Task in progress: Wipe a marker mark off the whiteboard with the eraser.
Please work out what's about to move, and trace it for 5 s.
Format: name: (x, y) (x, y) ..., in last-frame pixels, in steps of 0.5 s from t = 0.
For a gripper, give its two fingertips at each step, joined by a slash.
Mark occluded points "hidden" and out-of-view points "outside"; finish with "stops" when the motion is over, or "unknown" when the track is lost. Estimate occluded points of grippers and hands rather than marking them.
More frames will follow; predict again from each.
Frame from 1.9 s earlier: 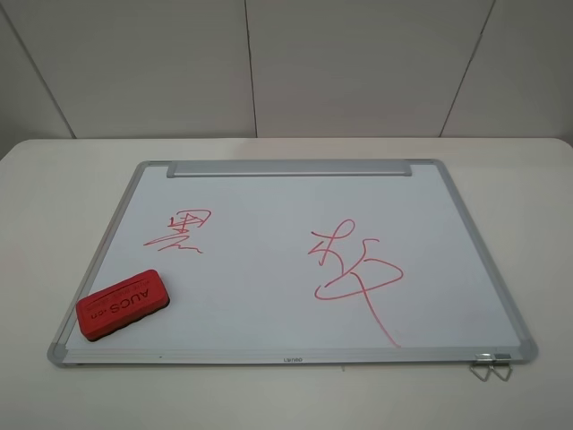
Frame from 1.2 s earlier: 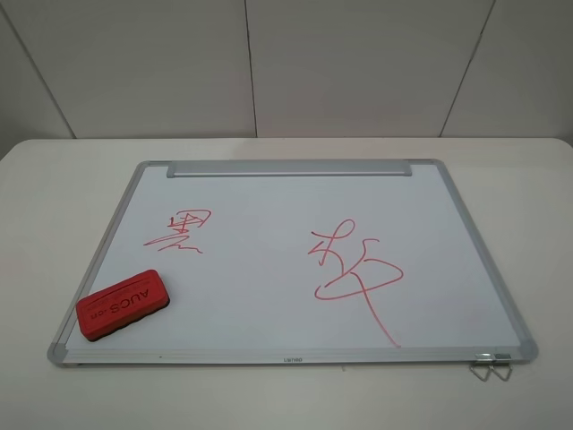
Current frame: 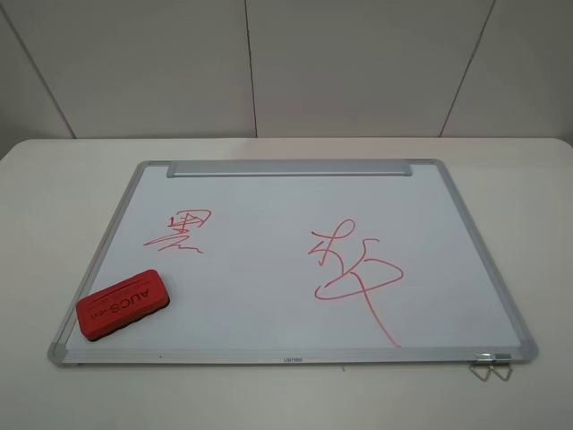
red whiteboard eraser: (123, 305) (123, 305) (123, 305) (123, 305) (123, 305) (123, 305) (123, 305) (123, 304) (132, 257) (150, 220) (157, 224)
black robot gripper: outside (27, 230)/(54, 272) (74, 249)/(98, 291) (103, 261)/(126, 302) (110, 266)/(134, 303) (114, 278)/(140, 318) (116, 283)/(141, 326) (119, 285)/(139, 321) (124, 237)/(154, 260) (134, 206)/(177, 213) (141, 213)/(181, 219)

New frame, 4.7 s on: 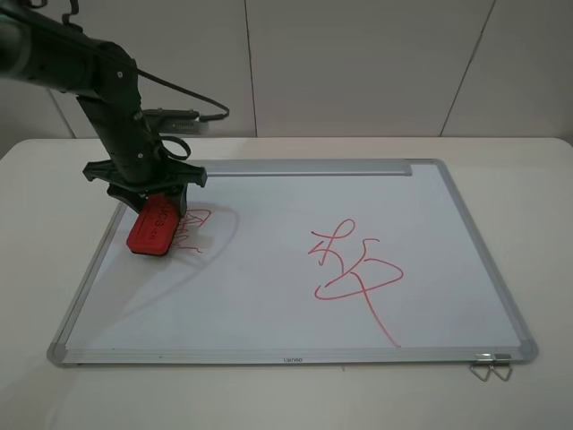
red whiteboard eraser: (158, 222) (157, 225) (167, 227) (214, 227) (200, 232) (149, 236) (170, 240) (223, 248) (224, 247) (206, 243) (189, 240)
black robot gripper: (141, 210)/(182, 215) (141, 215)/(181, 221) (153, 219)/(191, 226) (199, 216)/(237, 226) (186, 222)/(224, 230) (134, 227)/(174, 233) (156, 229)/(194, 238) (210, 233)/(247, 246) (212, 232)/(248, 245) (194, 229)/(230, 242) (175, 225)/(211, 238)

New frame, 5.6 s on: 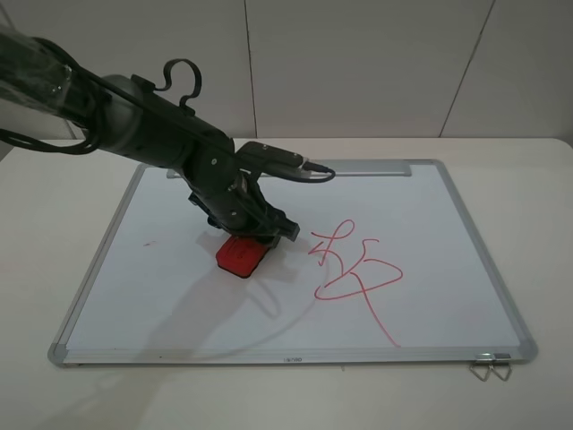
red whiteboard eraser: (249, 247) (191, 232) (153, 221) (130, 240) (106, 258) (99, 280) (111, 290) stops
black robot gripper: (235, 234)/(272, 246) (178, 221)/(214, 231) (137, 214)/(175, 219) (113, 230)/(154, 235) (88, 246)/(133, 251) (80, 270)/(126, 273) (79, 247)/(128, 250) outside outside outside outside

